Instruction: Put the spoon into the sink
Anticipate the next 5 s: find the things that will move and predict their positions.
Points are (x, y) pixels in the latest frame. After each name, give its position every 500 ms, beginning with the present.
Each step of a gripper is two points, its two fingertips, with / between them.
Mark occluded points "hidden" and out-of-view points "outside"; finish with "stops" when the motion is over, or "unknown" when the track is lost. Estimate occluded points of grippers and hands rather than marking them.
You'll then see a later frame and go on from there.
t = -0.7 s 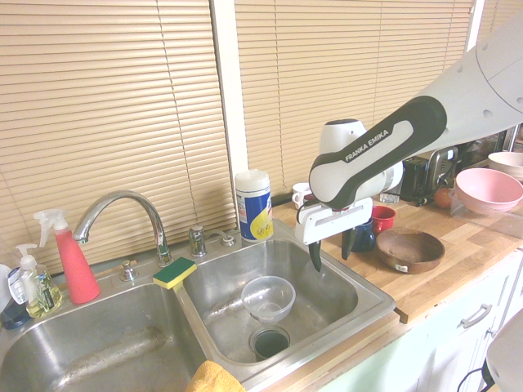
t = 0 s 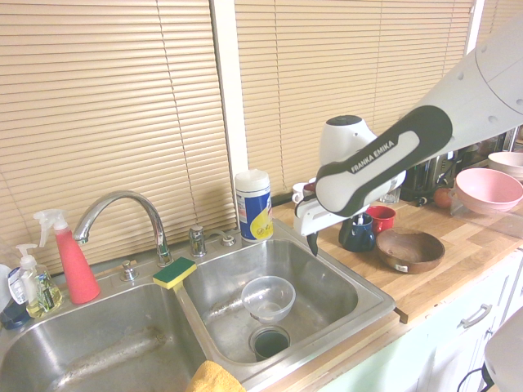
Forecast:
white-handled spoon: (347, 218) (347, 218) (347, 218) (347, 218) (347, 218) (347, 218) (348, 218) (351, 215) (354, 212) (356, 201) (337, 198)
robot gripper: (315, 256)/(342, 244) (317, 241)/(345, 231) (318, 227)/(347, 217) (320, 214)/(349, 205) (325, 217)/(351, 209) (330, 215)/(345, 210) (336, 212)/(341, 210) (340, 205)/(345, 203) (344, 199)/(349, 197) (347, 187)/(352, 185) (327, 184)/(332, 182)

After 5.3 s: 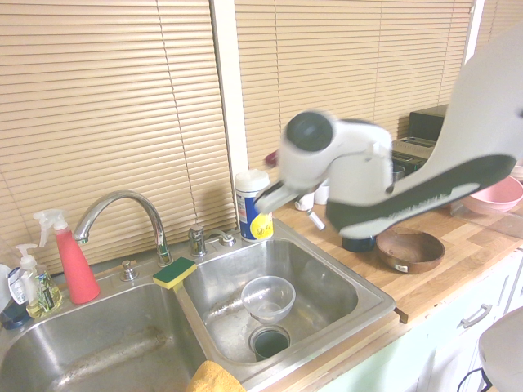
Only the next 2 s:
white-handled spoon: (309, 213) hidden hidden hidden (286, 305)
robot gripper: (295, 202)/(300, 199) (264, 248)/(268, 244) (263, 268)/(267, 264) (265, 286)/(269, 282) (266, 299)/(270, 296)

